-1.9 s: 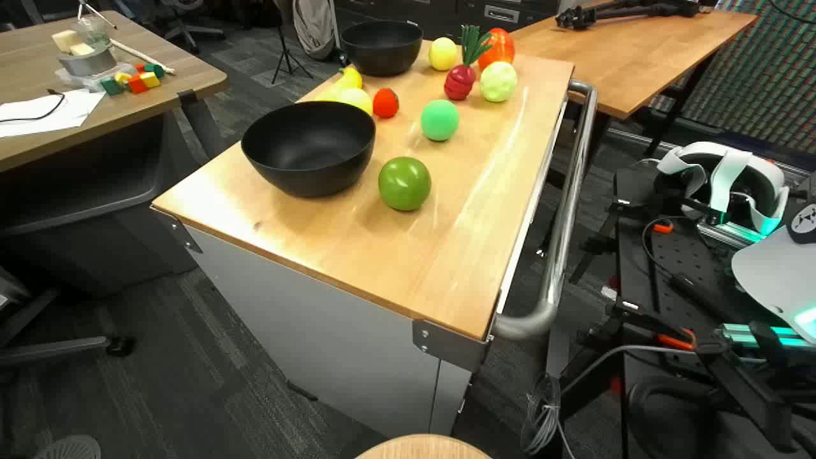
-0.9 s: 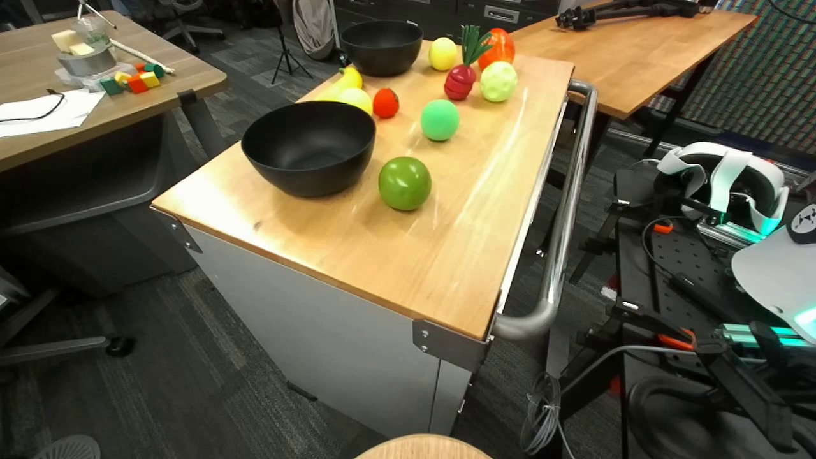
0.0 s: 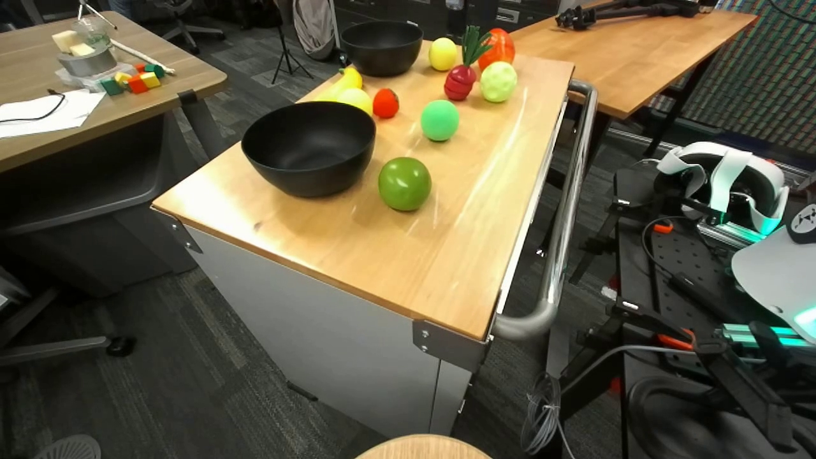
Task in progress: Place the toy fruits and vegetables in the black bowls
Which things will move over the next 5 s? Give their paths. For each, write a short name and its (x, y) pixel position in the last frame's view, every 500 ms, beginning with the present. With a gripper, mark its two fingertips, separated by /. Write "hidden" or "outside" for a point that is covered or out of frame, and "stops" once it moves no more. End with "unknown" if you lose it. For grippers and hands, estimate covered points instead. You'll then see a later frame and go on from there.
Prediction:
round green toy lime: (440, 120) (440, 120) (440, 120) (436, 116) (414, 44) (367, 39) (340, 98) (338, 146) (309, 153) (313, 146) (320, 139)
gripper: (487, 20)/(458, 35) (472, 79)/(445, 99) (462, 101)/(435, 121) (450, 113)/(434, 125) (435, 43)/(422, 54) (382, 34)/(368, 49) (359, 76)/(337, 96) outside outside outside outside

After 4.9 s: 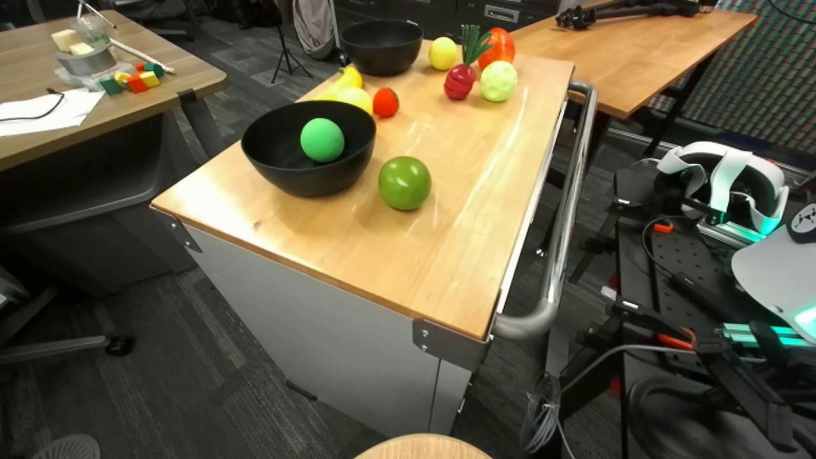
yellow toy banana: (337, 92) (337, 92) (337, 92) (337, 92) (340, 92) (340, 93) (321, 96) (301, 100) (301, 116) (288, 127) (279, 127)
round yellow toy lemon: (353, 106) (353, 106) (353, 106) (353, 106) (379, 115) (412, 129) (450, 153) (488, 177) (500, 190) (487, 193) (478, 195)
gripper: outside outside (389, 52)/(340, 54) (381, 73)/(335, 78) (372, 82)/(345, 86) (349, 76)/(329, 78) outside (277, 50)/(250, 53) (313, 101)/(287, 111) (325, 84)/(276, 107) (311, 47)/(257, 67)

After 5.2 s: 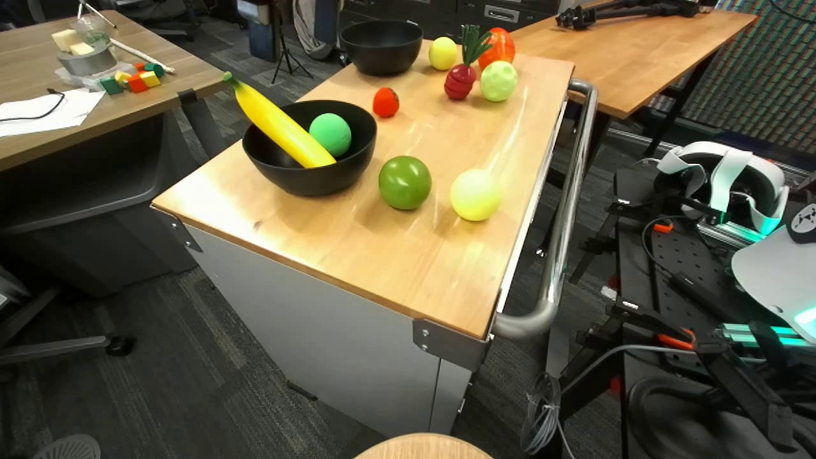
dark green toy avocado: (404, 184) (404, 184) (404, 183) (401, 179) (397, 172) (395, 171) (395, 163) (388, 121) (380, 80) (365, 70) (340, 127)
gripper: (325, 44)/(272, 61) (404, 96)/(378, 129) (447, 127)/(429, 168) (437, 154)/(415, 191) (430, 173)/(407, 208) (413, 169)/(388, 204) (409, 172)/(390, 199) (429, 173)/(415, 202) (430, 76)/(427, 115) (372, 79)/(361, 109) (349, 116)/(337, 148)

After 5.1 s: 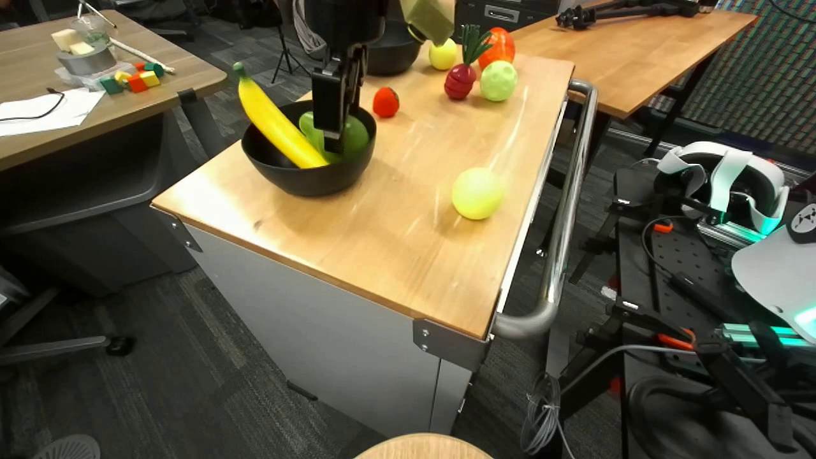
round yellow toy lemon: (477, 194) (477, 194) (477, 194) (477, 194) (477, 194) (476, 194) (440, 125) (393, 5) hidden hidden (349, 0)
gripper: (349, 116)/(335, 151) (358, 103)/(344, 144) (424, 91)/(420, 136) (450, 118)/(450, 164) (469, 158)/(472, 205) (479, 185)/(484, 220) (439, 128)/(438, 153) outside outside outside/(338, 5) outside/(343, 9)

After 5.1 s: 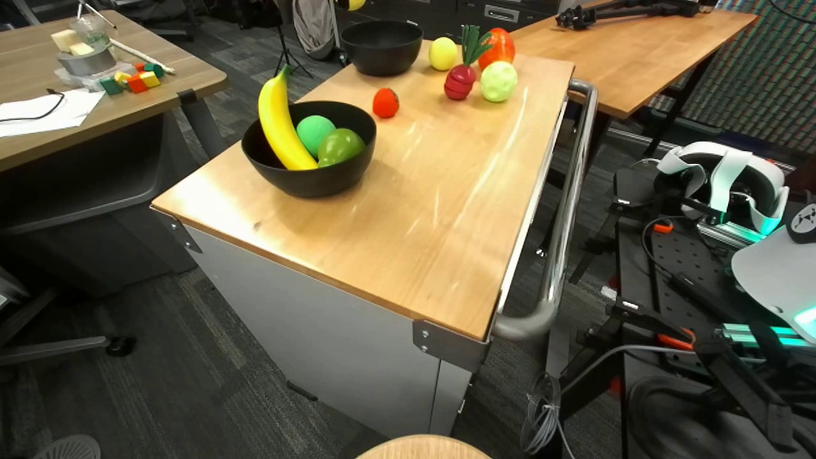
round yellow toy lemon: (349, 0) (365, 20) (382, 41) (370, 44) (367, 44) (367, 43) (374, 43) (390, 45) (393, 55) (392, 61) (388, 64)
black bowl: (381, 47) (381, 47) (381, 47) (381, 47) (381, 47) (381, 47) (383, 48) (389, 50) (381, 55) (375, 59) (372, 61)
gripper: outside/(345, 9) (374, 11)/(356, 22) (380, 4)/(351, 21) (388, 25)/(365, 38) (382, 33)/(360, 45) (380, 29)/(352, 43) (372, 53)/(359, 60) (364, 57)/(362, 58) (355, 65)/(353, 66) (351, 74)/(349, 75) (344, 50)/(325, 62)

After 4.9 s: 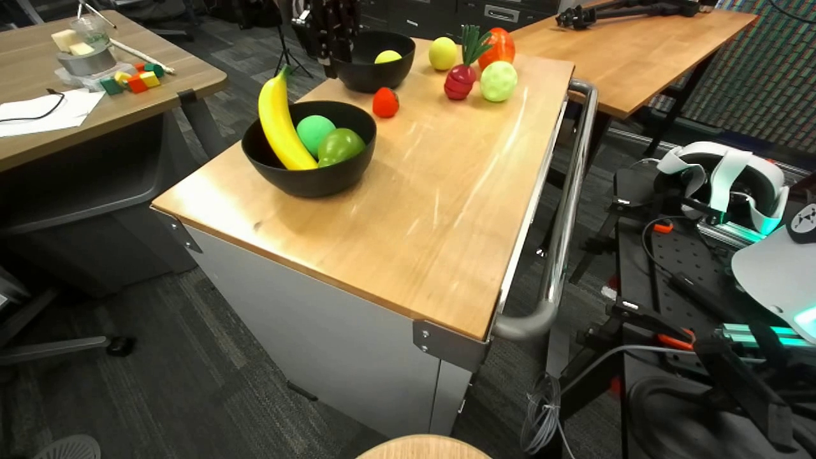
red toy radish with green leaves: (464, 70) (464, 70) (464, 70) (464, 70) (464, 70) (452, 56) (432, 32) (412, 8) (391, 18) (350, 47) (347, 50)
gripper: (347, 68)/(334, 77) outside outside outside (475, 7)/(459, 28) (478, 54)/(470, 68) (468, 61)/(467, 62) outside (399, 9)/(398, 10) (394, 26)/(382, 37) outside/(409, 12)

